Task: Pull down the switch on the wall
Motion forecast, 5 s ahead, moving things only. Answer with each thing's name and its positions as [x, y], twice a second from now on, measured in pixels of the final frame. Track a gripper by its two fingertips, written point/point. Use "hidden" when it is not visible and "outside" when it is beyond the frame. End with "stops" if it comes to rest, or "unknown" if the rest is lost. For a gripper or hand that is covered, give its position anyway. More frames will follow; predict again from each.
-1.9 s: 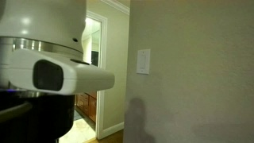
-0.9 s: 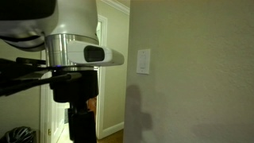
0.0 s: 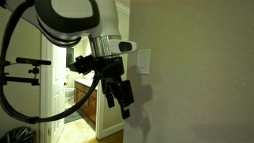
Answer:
black robot gripper: [126, 117]/[112, 106] [125, 117]/[111, 106] [126, 98]/[114, 92] [132, 81]/[125, 79] [140, 71]/[137, 70] [143, 65]/[142, 64] stops

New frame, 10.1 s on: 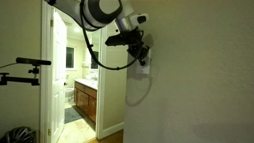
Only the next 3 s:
black robot gripper: [143, 65]/[142, 64] [143, 64]/[142, 64] [144, 64]/[142, 63] [144, 64]/[142, 63] [144, 64]/[142, 63] [140, 67]/[139, 66] [127, 77]/[126, 75]

